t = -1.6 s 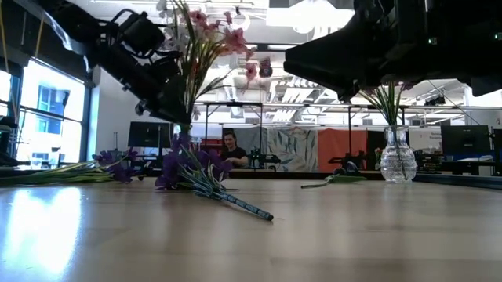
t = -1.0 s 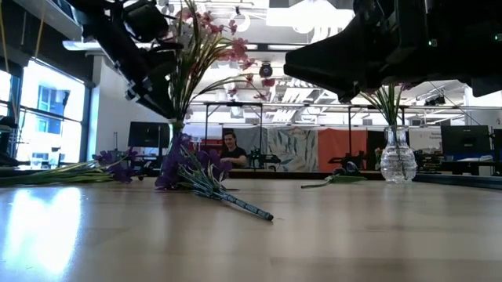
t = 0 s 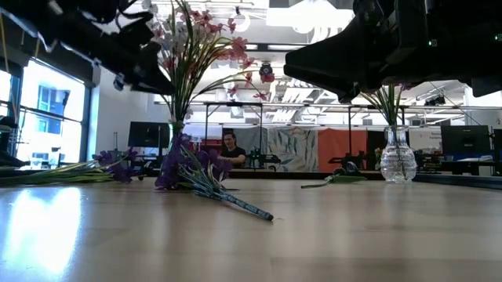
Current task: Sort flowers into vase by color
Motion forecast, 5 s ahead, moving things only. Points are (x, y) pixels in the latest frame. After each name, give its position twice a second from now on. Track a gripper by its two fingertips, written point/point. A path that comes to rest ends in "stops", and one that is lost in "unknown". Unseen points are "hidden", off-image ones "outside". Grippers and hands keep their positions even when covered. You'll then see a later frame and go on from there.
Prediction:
green glass vase: (176, 153) (176, 153) (176, 153) (176, 153) (178, 153) (179, 153) (180, 153) (181, 153) (189, 153) (205, 154) (213, 154)
pink flower bunch: (203, 69) (203, 69) (203, 69) (203, 69) (206, 73) (208, 74) (208, 74) (209, 74) (215, 74) (227, 75) (233, 75)
white flower bunch: (173, 61) (173, 61) (173, 61) (173, 61) (179, 65) (181, 67) (181, 68) (181, 69) (187, 71) (200, 74) (207, 75)
robot's left gripper: (172, 93)/(176, 91) (171, 94)/(176, 94) (171, 98)/(181, 98) (175, 89)/(181, 88) (182, 103)/(182, 103) (182, 115)/(184, 115) (159, 130)/(164, 131) (153, 147)/(160, 147) (173, 164)/(176, 164) (197, 166)/(198, 167) (177, 166)/(178, 166)
robot's right gripper: (285, 62)/(284, 71) (285, 62)/(284, 71) (285, 62)/(284, 71) (285, 62)/(284, 71) (285, 62)/(284, 71) (285, 64)/(284, 73) (285, 68)/(284, 77) (284, 68)/(283, 78) (284, 69)/(283, 78) (284, 72)/(283, 81) (311, 74)/(314, 80)

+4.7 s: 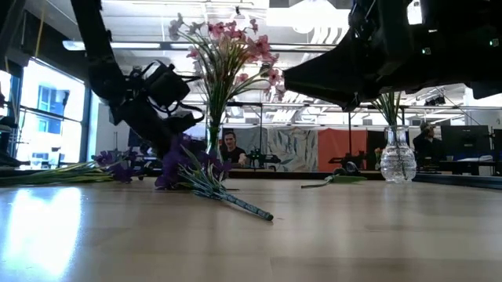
purple flower bunch with thick stem: (202, 179) (216, 182) (231, 184) (245, 186) stops
dark tulip: (336, 179) (336, 179) (336, 179) (336, 179) (336, 179) (336, 179) (334, 179) (329, 169) (331, 116) (322, 74) (312, 33)
robot's left gripper: (193, 169)/(194, 170) (179, 158)/(180, 158) (184, 155)/(185, 155) (182, 152)/(183, 152) (183, 150)/(184, 150) (186, 146)/(187, 146) (186, 146)/(187, 146) (186, 146)/(188, 146) (202, 120)/(202, 119) (265, 7)/(265, 4) outside
robot's right gripper: (284, 77)/(284, 85) (343, 76)/(347, 83) (339, 150)/(346, 154) (329, 179)/(337, 180) (365, 189)/(371, 190) (327, 149)/(343, 152) (318, 178)/(335, 179) (318, 184)/(319, 184) (326, 85)/(326, 85) outside outside

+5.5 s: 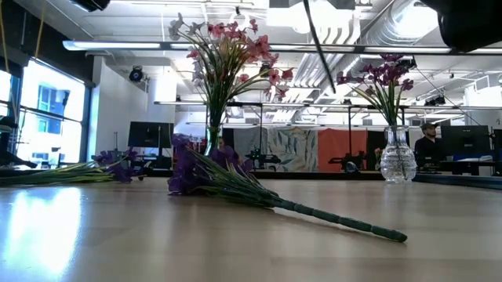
dark tulip: (317, 39) (290, 47) (263, 55) (320, 53) (377, 52) (415, 51) (411, 55) (402, 66) (396, 84) (391, 95) (389, 105)
robot's left gripper: outside outside (286, 7)/(286, 7) (256, 91)/(262, 90) (254, 96)/(260, 96) (254, 96)/(260, 96) (255, 95)/(261, 95) stops
robot's right gripper: outside outside outside outside (409, 18)/(409, 18) (416, 34)/(416, 34) (409, 39)/(409, 39) (403, 51)/(403, 51) (397, 66)/(397, 66) (385, 76)/(385, 76) (382, 101)/(382, 101)

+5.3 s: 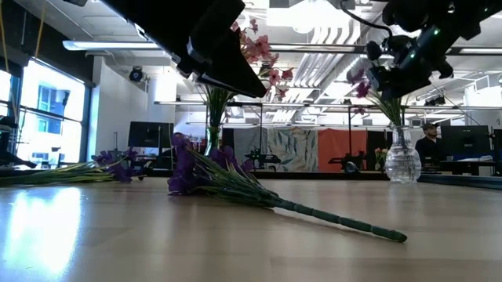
purple flower bunch with thick stem: (245, 186) (245, 186) (245, 186) (245, 186) (245, 186) (240, 185) (257, 107) (302, 38) (290, 25) (275, 27) hidden
robot's left gripper: (257, 94)/(263, 93) (256, 91)/(262, 91) (231, 18)/(232, 11) (131, 12)/(122, 0) (90, 116)/(86, 111) (141, 128)/(145, 123) (148, 120)/(151, 114) (196, 79)/(195, 73) outside outside outside
robot's right gripper: (383, 100)/(394, 98) (395, 76)/(409, 74) (401, 38)/(411, 40) outside (293, 45)/(294, 58) (231, 179)/(247, 179) (298, 157)/(299, 157) outside outside outside outside

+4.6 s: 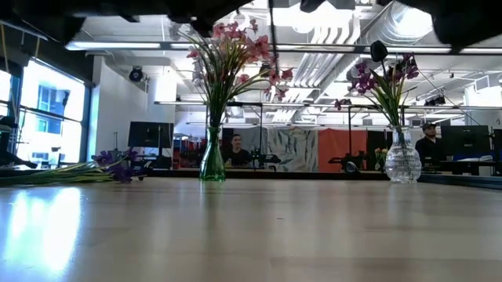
purple flower bunch with thick stem: (273, 27) hidden hidden (387, 27) (406, 29) (416, 43) (412, 65) (409, 86) (410, 89) stops
robot's left gripper: outside outside (257, 29)/(257, 28) (218, 121)/(220, 120) (218, 122)/(220, 120) (223, 119)/(226, 117) stops
robot's right gripper: outside outside outside (333, 3)/(333, 4) (406, 32)/(406, 32) (392, 62)/(392, 62) (393, 86)/(394, 86) (395, 101)/(408, 99) (406, 79)/(419, 78) (395, 75)/(413, 74) (398, 43)/(418, 46)

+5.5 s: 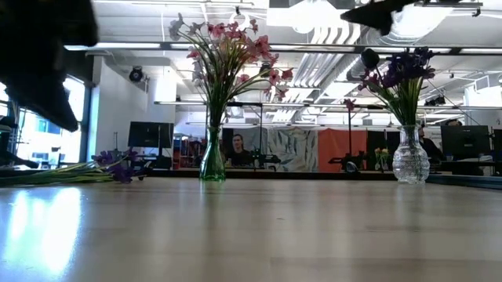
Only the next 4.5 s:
purple flower bunch with light green leaves: (74, 172) (74, 172) (82, 161) (120, 106) (157, 52) (196, 24) (236, 37) (274, 40) (328, 37) (383, 34)
robot's left gripper: (88, 130)/(87, 126) (63, 142)/(68, 144) (32, 164)/(47, 175) (31, 186)/(37, 188) (135, 116)/(135, 116) outside outside (260, 17)/(264, 11) (231, 88)/(238, 84) (236, 88)/(244, 84)
robot's right gripper: outside/(341, 19) (315, 65)/(317, 84) (314, 61)/(310, 84) (326, 53)/(313, 80) (404, 58)/(366, 89) outside outside outside (376, 15)/(376, 15) (399, 26)/(399, 26)

